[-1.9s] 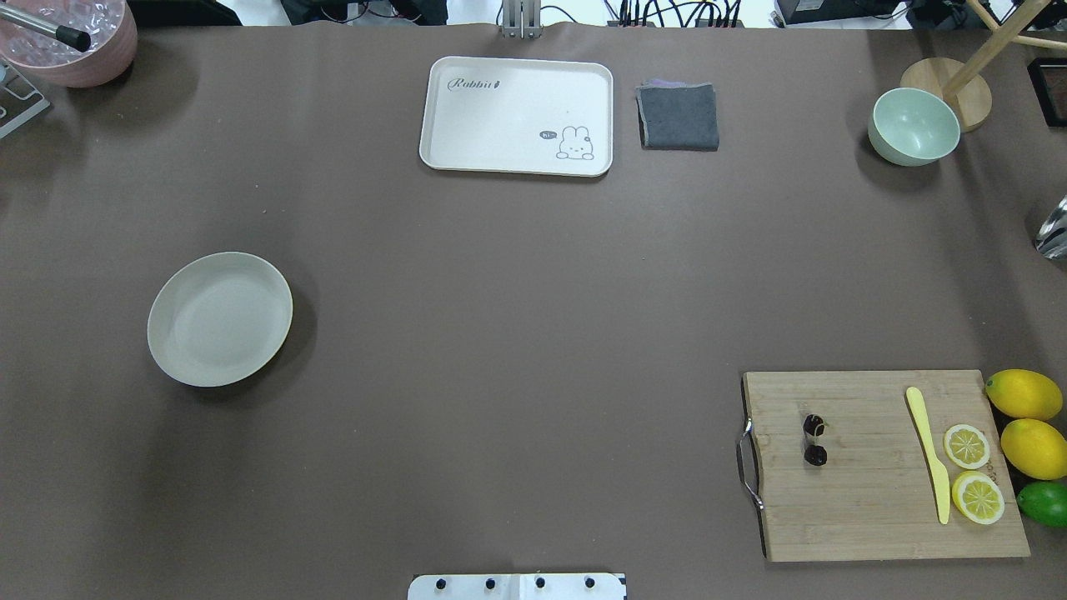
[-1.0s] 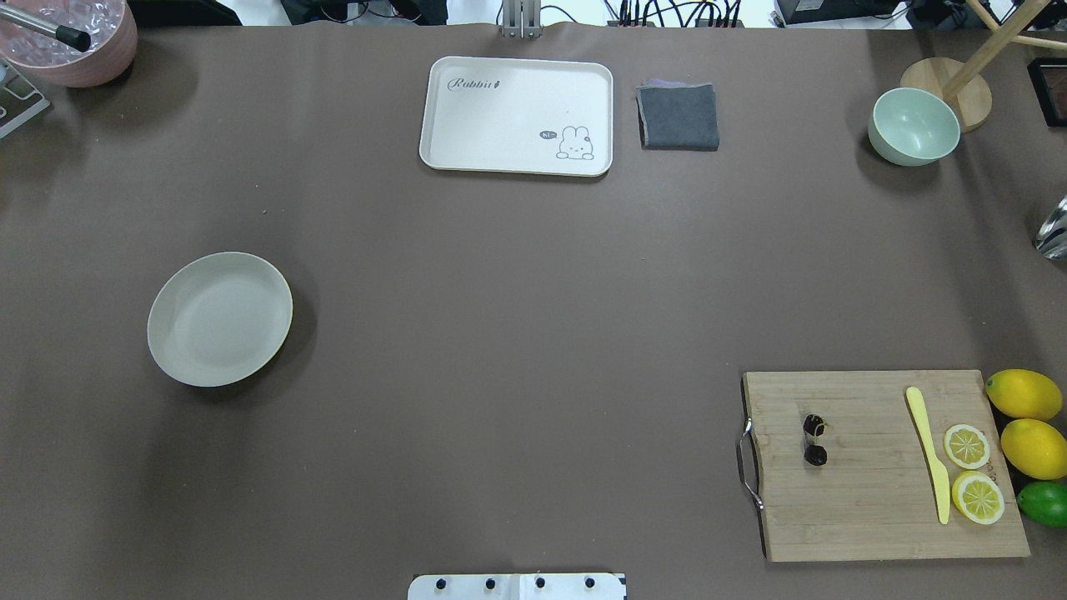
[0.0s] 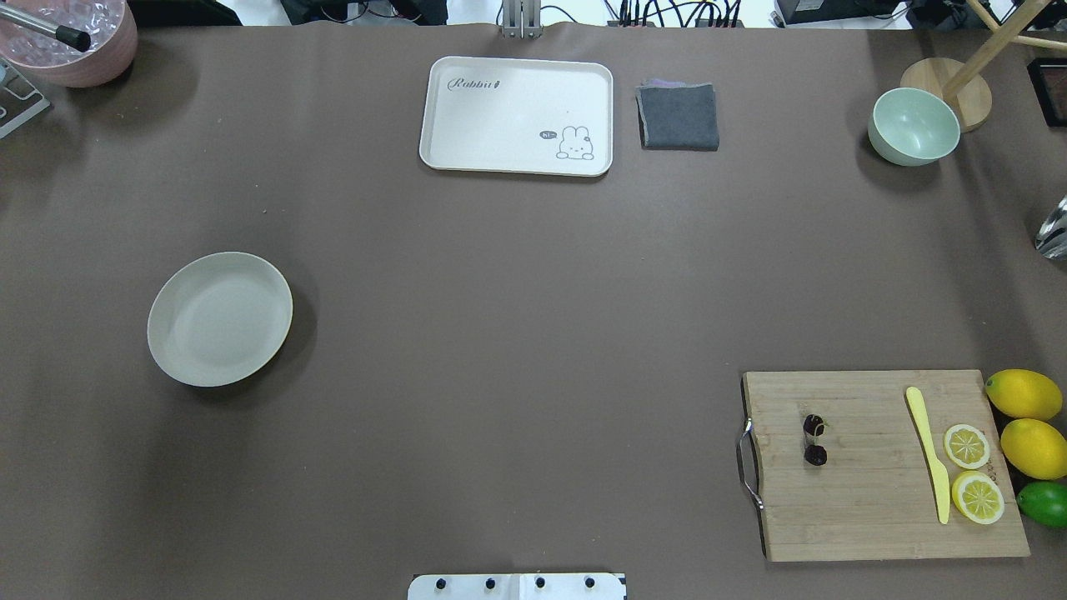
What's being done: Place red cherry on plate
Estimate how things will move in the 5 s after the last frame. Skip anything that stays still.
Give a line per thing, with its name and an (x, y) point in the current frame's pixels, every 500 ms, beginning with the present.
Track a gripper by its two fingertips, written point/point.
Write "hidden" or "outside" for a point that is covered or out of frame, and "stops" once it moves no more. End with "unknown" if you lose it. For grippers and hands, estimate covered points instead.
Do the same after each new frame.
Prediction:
round cream plate: (220, 318) (220, 318) (220, 318) (220, 318) (221, 319) (222, 319) (223, 320) (227, 320) (242, 313) (284, 251) (383, 220)
robot's left gripper: outside outside outside outside outside/(5, 205) (100, 260)/(150, 254) (161, 301)/(208, 301) (172, 311)/(204, 312) (182, 310)/(184, 310) (204, 267)/(205, 266) (336, 226)/(338, 225)

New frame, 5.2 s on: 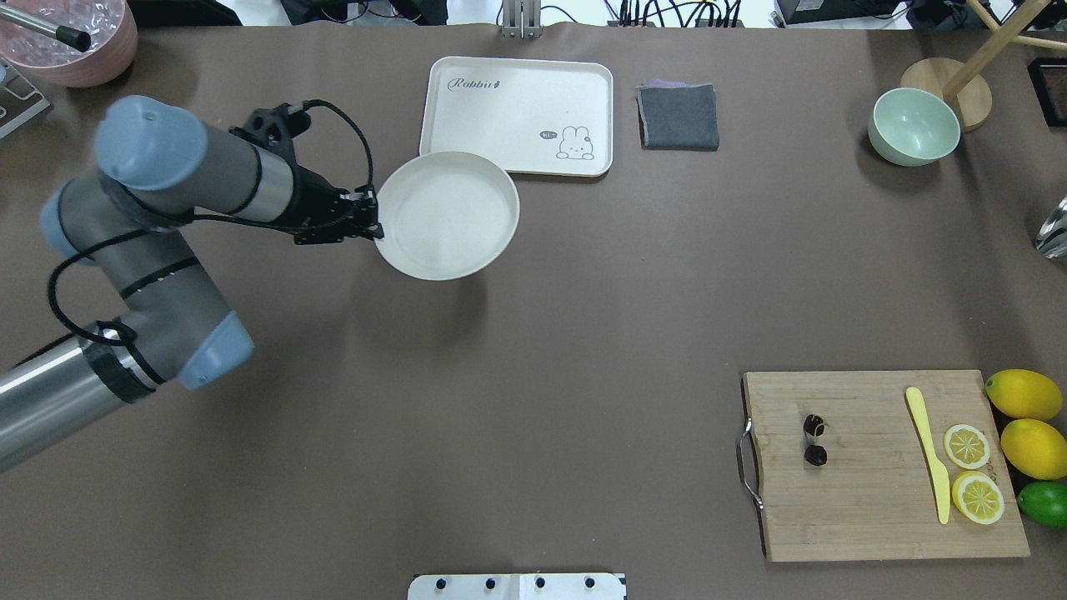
round cream plate: (447, 215) (521, 280) (534, 312) stops
pair of dark red cherries: (814, 440) (814, 440) (814, 440) (814, 440) (814, 440) (814, 440) (814, 440) (814, 440) (810, 437) (770, 407) (681, 362)
robot's left gripper: (397, 239)/(399, 238) (464, 304)/(466, 304) (462, 321)/(470, 318) (387, 256)/(446, 244) (298, 171)/(360, 175) (265, 158)/(327, 167) (266, 158)/(328, 168) (270, 159)/(331, 170) (270, 159)/(331, 170) (265, 155)/(327, 166) (230, 135)/(294, 144)
robot's right gripper: outside outside outside (997, 234)/(1064, 235) (854, 303)/(920, 310) (795, 367)/(859, 377) (787, 408)/(852, 415) (789, 421)/(839, 426) (814, 414)/(817, 414) (792, 386)/(794, 386) (657, 333)/(659, 333)

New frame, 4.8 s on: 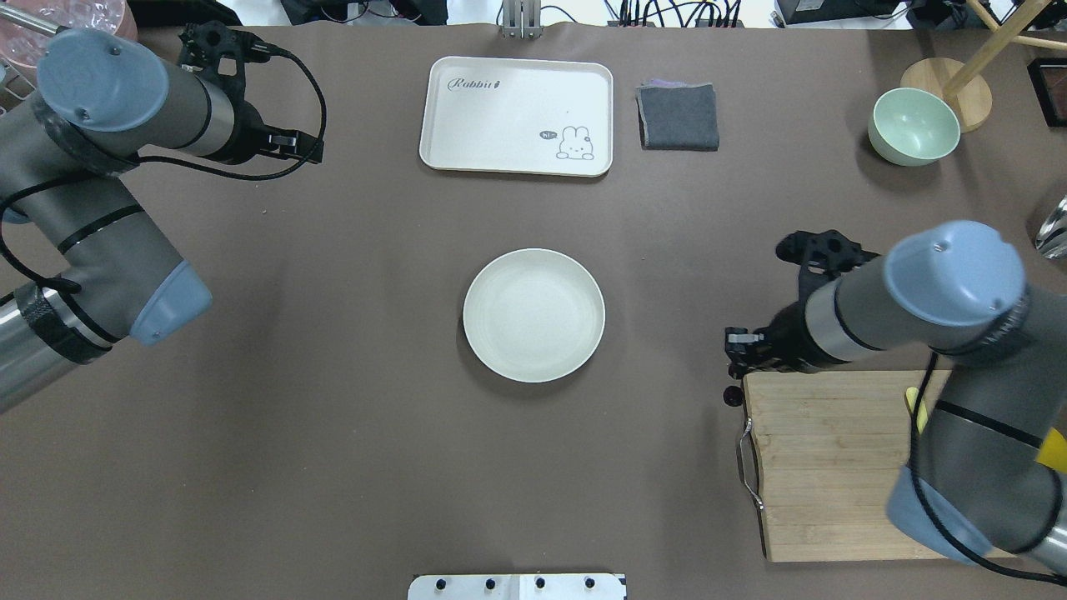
pair of dark red cherries: (735, 382) (594, 331) (544, 308) stops
robot's left gripper: (245, 142)/(308, 151) (207, 122)/(271, 135) (190, 113)/(255, 127) (189, 115)/(253, 129) (132, 125)/(195, 139) outside/(22, 129) outside outside outside stops
robot's right gripper: (702, 348)/(704, 348) (590, 310)/(591, 310) (544, 292)/(546, 292) (514, 278)/(550, 283) (575, 244)/(644, 255) (783, 199)/(853, 197) (1006, 192)/outside outside outside outside outside

